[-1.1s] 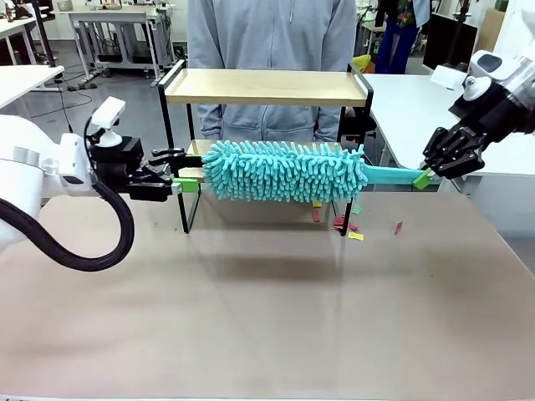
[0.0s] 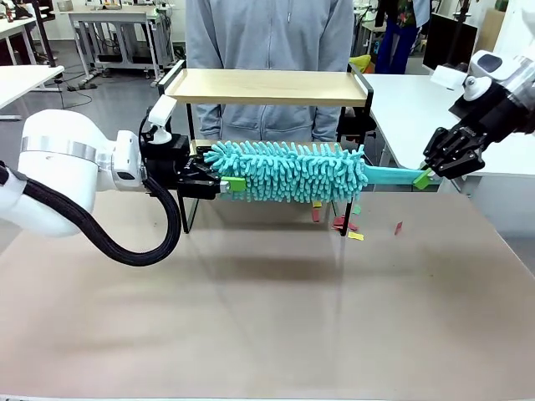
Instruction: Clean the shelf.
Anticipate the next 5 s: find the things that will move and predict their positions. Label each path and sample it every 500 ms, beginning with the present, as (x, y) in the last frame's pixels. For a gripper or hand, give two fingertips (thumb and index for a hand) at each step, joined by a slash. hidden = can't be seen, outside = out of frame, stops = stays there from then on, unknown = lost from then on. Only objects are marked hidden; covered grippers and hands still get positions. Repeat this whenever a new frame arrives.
turquoise microfiber duster: (313, 172) (314, 175) (314, 177) (315, 179) (316, 180) (311, 175) (261, 128) (151, 28) (94, 24) (75, 68) (66, 108)
robot's left gripper: (256, 173)/(258, 162) (258, 171)/(258, 168) (258, 172)/(259, 168) (257, 172)/(258, 167) (258, 173)/(258, 168) (258, 173)/(258, 168) (226, 118)/(227, 114) outside (47, 14)/(40, 12) (48, 68)/(40, 66) (44, 118)/(36, 116)
robot's right gripper: (416, 182)/(418, 185) (417, 182)/(419, 185) (417, 183)/(419, 186) (415, 179)/(423, 189) (426, 159)/(438, 172) (485, 119)/(504, 133) stops

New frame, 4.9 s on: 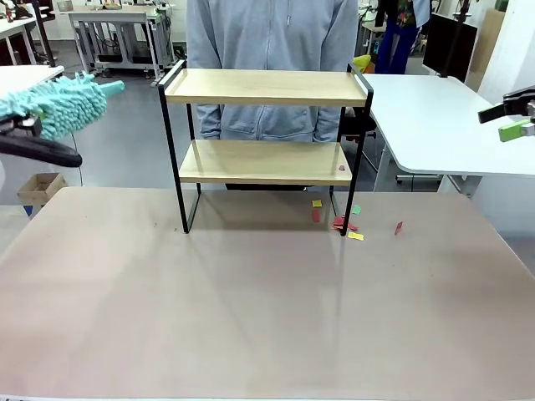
turquoise microfiber duster: (67, 105) (66, 116) (68, 117) (72, 119) (71, 117) (75, 116) (75, 119) (76, 121) (79, 125) (94, 130) (203, 133)
human hand: outside outside (144, 162)/(151, 173) (100, 107)/(116, 130) (91, 93)/(112, 115) (94, 91)/(118, 112) (97, 92)/(120, 113) (101, 94)/(122, 114) (105, 99)/(125, 119) (104, 106)/(119, 122) outside
robot's left gripper: (42, 110)/(34, 108) (43, 120)/(35, 118) (45, 121)/(37, 119) (45, 121)/(37, 119) (54, 123)/(24, 117) (51, 117)/(8, 110) outside outside outside stops

